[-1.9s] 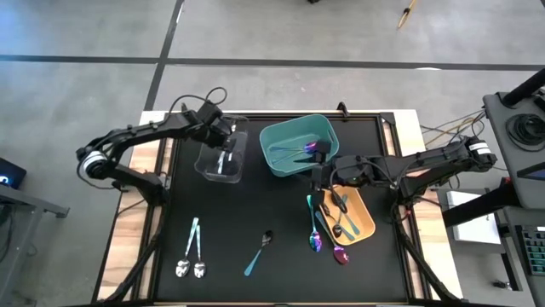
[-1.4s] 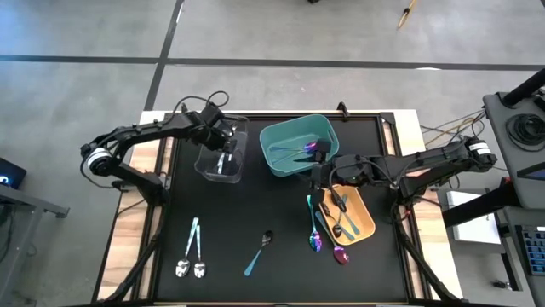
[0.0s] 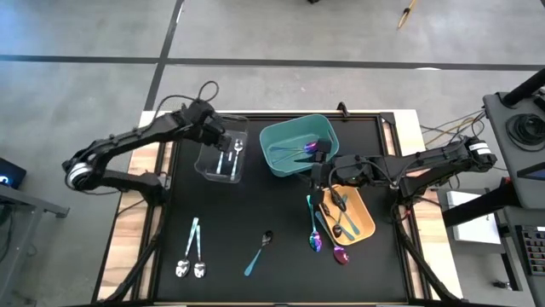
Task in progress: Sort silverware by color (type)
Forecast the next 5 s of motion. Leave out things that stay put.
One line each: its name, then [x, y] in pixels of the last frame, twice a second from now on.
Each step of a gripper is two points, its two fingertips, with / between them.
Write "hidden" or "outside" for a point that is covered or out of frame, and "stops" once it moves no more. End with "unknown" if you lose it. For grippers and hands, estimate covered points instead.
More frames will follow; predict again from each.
left gripper: [232, 140]/[224, 150] [237, 152]/[232, 159] [242, 163]/[239, 168] [247, 175]/[247, 177] stops
right gripper: [292, 175]/[293, 162] [293, 181]/[292, 169] [294, 188]/[292, 176] [295, 194]/[291, 182] [299, 223]/[299, 209] [313, 244]/[319, 232] [325, 251]/[335, 240] [333, 256]/[344, 245] [338, 262]/[350, 249] stops

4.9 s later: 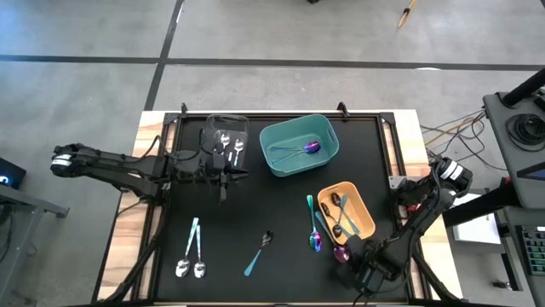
iridescent spoon with purple bowl: [332, 241] [331, 239] [331, 238] [330, 237] [329, 237] [328, 238] [327, 238] [322, 241] [316, 246] [312, 252] [307, 258]
iridescent spoon with rainbow bowl: [313, 226] [313, 226] [313, 226] [313, 226] [313, 226] [313, 226] [313, 226] [310, 226] [304, 229] [297, 234] [291, 238]
right gripper: [336, 263]/[348, 248] [336, 259]/[345, 249] [336, 257]/[343, 250] [336, 255]/[341, 250] [336, 254]/[340, 251] [336, 255]/[340, 251] [335, 255]/[339, 252] [332, 255]/[336, 252] [329, 260]/[333, 255] [328, 266]/[330, 261] [326, 271]/[328, 265]

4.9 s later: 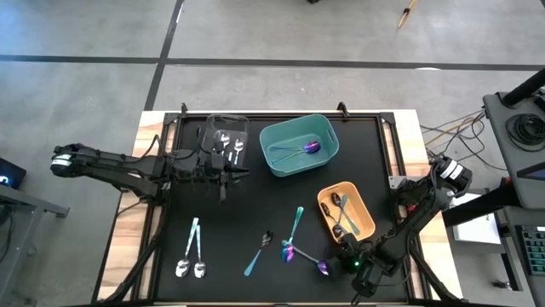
iridescent spoon with purple bowl: [308, 258] [305, 257] [304, 257] [304, 260] [299, 260] [292, 250] [288, 233] [287, 228] [285, 219] [283, 194] [279, 159]
left gripper: [250, 171]/[250, 174] [250, 171]/[250, 174] [250, 171]/[250, 174] [254, 176]/[253, 179] [263, 195]/[262, 198] [269, 214]/[266, 221] [271, 219]/[265, 231] [275, 220]/[270, 229] [277, 217]/[273, 223] [268, 195]/[267, 197] [255, 162]/[255, 164]
right gripper: [326, 271]/[329, 265] [325, 269]/[327, 263] [324, 268]/[327, 263] [326, 271]/[328, 266] [323, 269]/[324, 264] [316, 256]/[317, 250] [311, 237]/[312, 232] [308, 229]/[309, 224] [305, 220]/[305, 215] [302, 193]/[302, 189] [299, 158]/[299, 154]

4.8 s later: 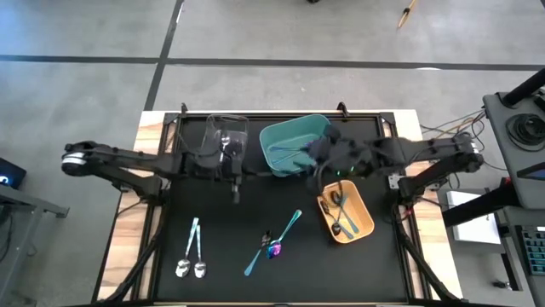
iridescent spoon with purple bowl: [282, 171] [275, 142] [274, 141] [274, 138] [273, 125] [297, 121] [296, 128] [295, 134] [293, 138] stops
left gripper: [258, 173]/[258, 176] [251, 145]/[251, 148] [253, 145]/[253, 148] [253, 142]/[253, 145] [250, 123]/[248, 136] [244, 112]/[247, 122] stops
right gripper: [302, 170]/[302, 165] [295, 141]/[294, 136] [294, 138]/[293, 134] [294, 136]/[293, 131] [295, 121]/[294, 117] [314, 117]/[313, 113] [313, 123]/[311, 118] [311, 128]/[309, 124] [308, 132]/[306, 128] stops

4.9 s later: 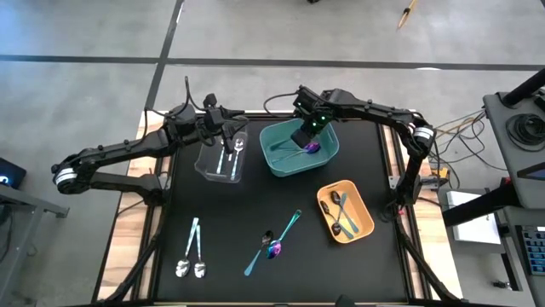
iridescent spoon with purple bowl: [293, 140] [292, 139] [292, 139] [297, 150] stops
left gripper: [244, 112]/[247, 122] [244, 112]/[247, 122] [244, 112]/[247, 122] [244, 112]/[247, 122] [246, 120]/[248, 131] [244, 157]/[242, 165] [238, 194]/[230, 203] [227, 211]/[215, 219] [218, 231]/[203, 237] [212, 243]/[194, 246] [208, 246]/[192, 249]
right gripper: [308, 134]/[306, 130] [308, 134]/[305, 129] [307, 135]/[304, 128] [309, 138]/[303, 127] [306, 139]/[300, 126] [289, 151]/[285, 138] [278, 161]/[276, 148] [278, 164]/[277, 151] stops

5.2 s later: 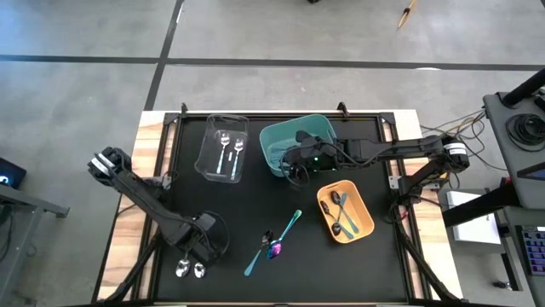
silver spoon: [199, 254] [199, 254] [199, 254] [199, 253] [196, 250] [194, 247] [193, 246] [199, 235] [210, 226] [217, 217] [221, 208]
left gripper: [207, 246]/[192, 249] [206, 247]/[192, 249] [205, 247]/[192, 249] [204, 247]/[192, 249] [200, 246]/[192, 246] [197, 244]/[192, 244] [195, 243]/[191, 243] [200, 236]/[196, 234] [208, 227]/[206, 224] [213, 219]/[214, 215] [218, 209]/[220, 206]
right gripper: [279, 166]/[278, 153] [279, 166]/[278, 153] [279, 166]/[278, 154] [279, 167]/[278, 154] [279, 167]/[278, 154] [279, 167]/[278, 154] [279, 167]/[278, 154] [279, 168]/[278, 155] [279, 170]/[277, 157] [277, 178]/[275, 165] [275, 191]/[271, 179]

